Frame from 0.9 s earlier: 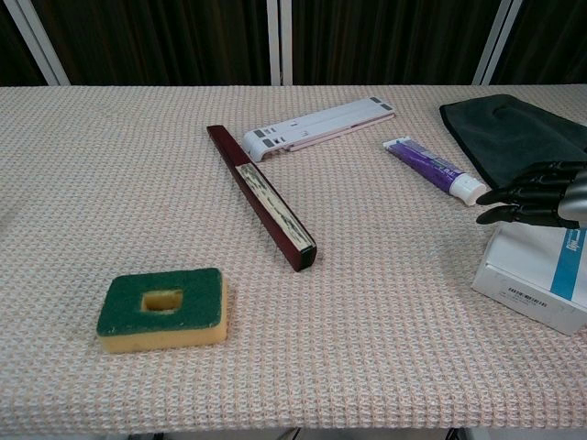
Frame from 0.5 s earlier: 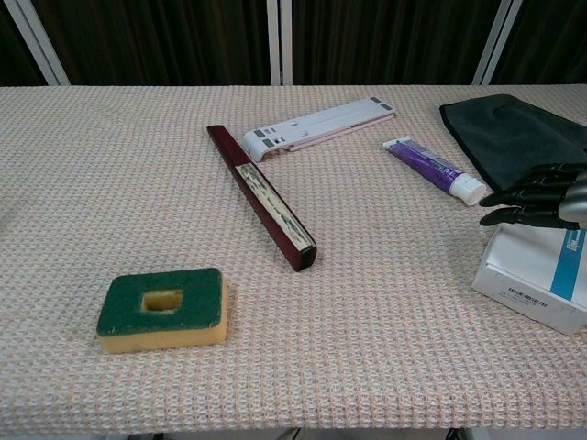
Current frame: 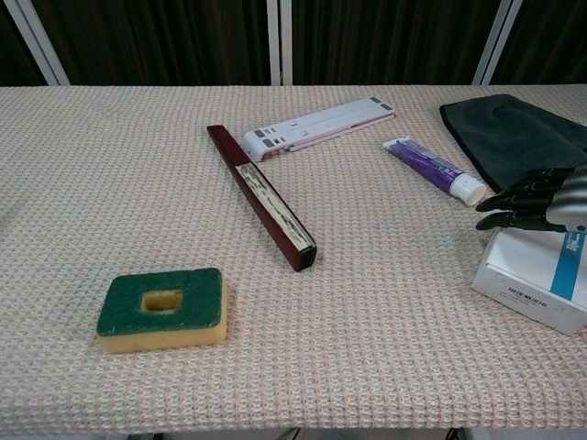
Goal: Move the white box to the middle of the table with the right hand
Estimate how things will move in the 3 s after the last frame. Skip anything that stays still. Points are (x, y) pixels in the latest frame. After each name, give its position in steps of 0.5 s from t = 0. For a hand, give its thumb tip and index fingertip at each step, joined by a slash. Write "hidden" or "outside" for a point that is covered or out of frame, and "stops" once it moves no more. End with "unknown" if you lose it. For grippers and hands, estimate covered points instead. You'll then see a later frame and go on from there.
white box with blue stripe: (545, 269) (530, 258) (419, 188) (332, 178) (324, 173) stops
right robot hand: (585, 286)/(476, 227) (585, 288)/(478, 227) (452, 218)/(375, 158) (363, 201)/(299, 148) (354, 194)/(279, 131) (427, 158)/(339, 70) outside

